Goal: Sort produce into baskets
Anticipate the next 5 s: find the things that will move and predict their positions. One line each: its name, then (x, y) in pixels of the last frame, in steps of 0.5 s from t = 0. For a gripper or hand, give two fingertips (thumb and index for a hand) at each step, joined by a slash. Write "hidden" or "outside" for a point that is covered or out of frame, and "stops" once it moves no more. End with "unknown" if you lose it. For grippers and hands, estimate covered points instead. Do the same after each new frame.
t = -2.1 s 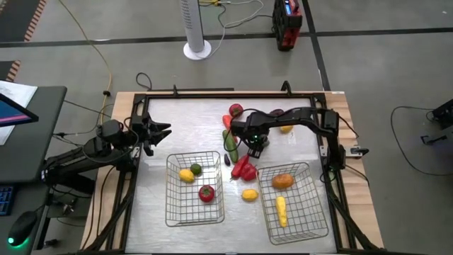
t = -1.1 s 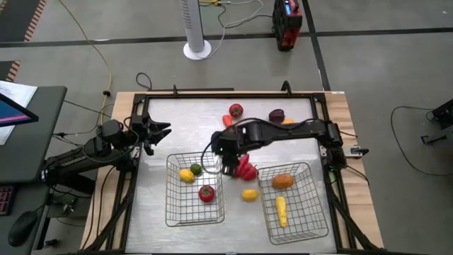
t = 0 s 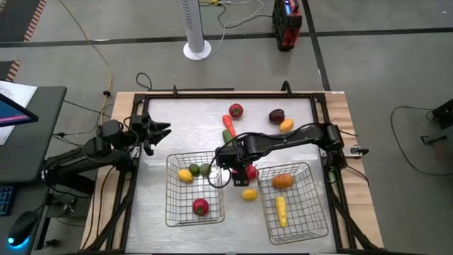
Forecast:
robot's right gripper: (235, 174)/(235, 159) (231, 185)/(229, 172) (230, 186)/(228, 175) (229, 180)/(228, 176) (230, 179)/(229, 177) (234, 169)/(234, 169) (233, 174)/(233, 168) (233, 177)/(232, 170) (234, 176)/(233, 172) (234, 172)/(234, 172) (235, 165)/(235, 165)

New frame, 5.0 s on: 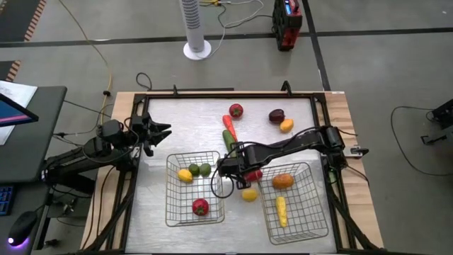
long red pepper: (246, 169) hidden hidden (250, 168) (251, 167) (252, 167) (253, 166) (254, 166) stops
hand on the right: outside outside outside outside outside outside outside outside (93, 19)/(91, 26) (185, 26)/(182, 32) (240, 22)/(236, 27)
robot's right gripper: (235, 165)/(235, 165) (240, 175)/(238, 166) (240, 171)/(239, 166) (242, 170)/(242, 169) (242, 169)/(242, 169) (241, 164)/(241, 164) (234, 172)/(233, 163) (237, 168)/(237, 164) (238, 164)/(238, 164) (239, 169)/(239, 163) (243, 165)/(243, 164)

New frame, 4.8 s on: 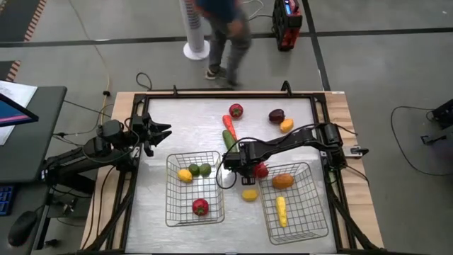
long red pepper: (256, 164) (256, 164) (256, 154) (268, 154) (274, 175) (279, 193) stops
hand on the right: (241, 30)/(236, 36) (239, 9)/(236, 13) (263, 11)/(260, 15) (308, 12)/(303, 16) (292, 14)/(288, 18) (256, 4)/(253, 8) (237, 18)/(233, 22) outside outside outside outside
robot's right gripper: (243, 169)/(243, 163) (244, 166)/(244, 165) (240, 158)/(240, 157) (251, 158)/(251, 157) (254, 176)/(254, 175) (259, 186)/(259, 179) (239, 180)/(240, 168) (242, 200)/(242, 187) (241, 204)/(241, 192) (254, 200)/(252, 188) (245, 194)/(244, 182)

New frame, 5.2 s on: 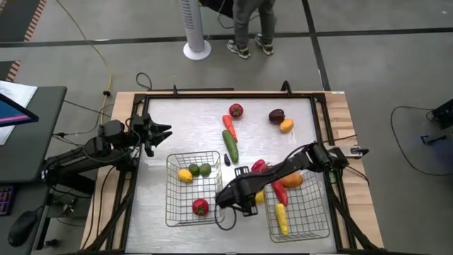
wire basket: (294, 201) (295, 201) (297, 201) (300, 200) stops
red bell pepper: (260, 168) (260, 169) (260, 169) (260, 168) (260, 164) (260, 164) (260, 163) (260, 161) (260, 160) (258, 157) (258, 151)
yellow lemon: (258, 196) (259, 197) hidden (259, 182) (260, 178) (262, 180) (265, 179) (265, 178) hidden (270, 169) (270, 166)
robot's right gripper: (247, 196)/(245, 184) (256, 203)/(251, 191) (258, 201)/(249, 186) (258, 188)/(248, 175) (251, 173)/(244, 159) (256, 192)/(253, 176) (265, 184)/(261, 171) (266, 180)/(261, 169) (263, 175)/(262, 171) (265, 167)/(265, 167) (262, 158)/(261, 155)

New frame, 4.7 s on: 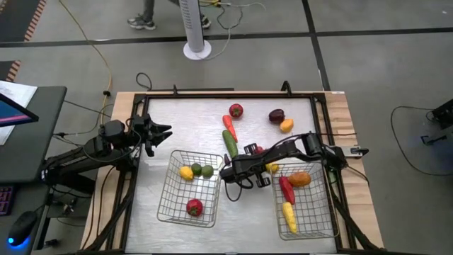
green lime: (207, 171) (202, 169) (200, 169) stops
dark green lime: (196, 169) (190, 169) (189, 170) stops
yellow lemon: (186, 172) (182, 174) (180, 175) (178, 176) stops
red bell pepper: (258, 154) (259, 149) (262, 148) (265, 147) (268, 145) (272, 140) (275, 134) hidden hidden hidden hidden
robot's right gripper: (264, 162)/(264, 161) (259, 156)/(257, 151) (254, 155)/(253, 143) (254, 150)/(254, 139) (264, 154)/(264, 143) (264, 144)/(264, 133) (270, 139)/(275, 129) (272, 140)/(276, 130) (275, 137)/(277, 127) (273, 133)/(276, 124) (272, 135)/(274, 127)

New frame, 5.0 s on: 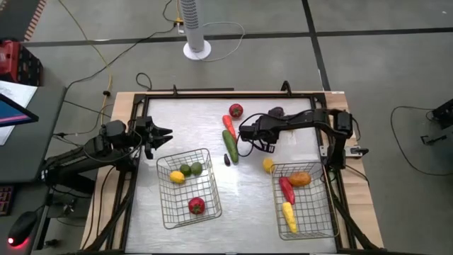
red bell pepper: hidden hidden hidden (275, 168) (277, 182) (280, 188) (283, 194) stops
green cucumber: (231, 146) (231, 146) (231, 146) (231, 146) (231, 146) (231, 146) (231, 146) (229, 147) (227, 148) (223, 153) (220, 157)
robot's left gripper: (172, 132)/(172, 136) (172, 132)/(172, 136) (172, 132)/(173, 137) (172, 131)/(172, 135) (172, 130)/(172, 134) (171, 128)/(170, 133) (167, 121)/(167, 126) (160, 109)/(162, 114) (161, 110)/(163, 116) (165, 117)/(166, 123) (166, 119)/(167, 124)
robot's right gripper: (272, 135)/(274, 127) (274, 134)/(275, 127) (275, 149)/(278, 140) (280, 173)/(282, 164) (283, 187)/(284, 177) (290, 181)/(293, 172) (284, 172)/(291, 161) (248, 143)/(255, 133) (232, 141)/(238, 132) (229, 144)/(234, 135) (229, 144)/(233, 136)

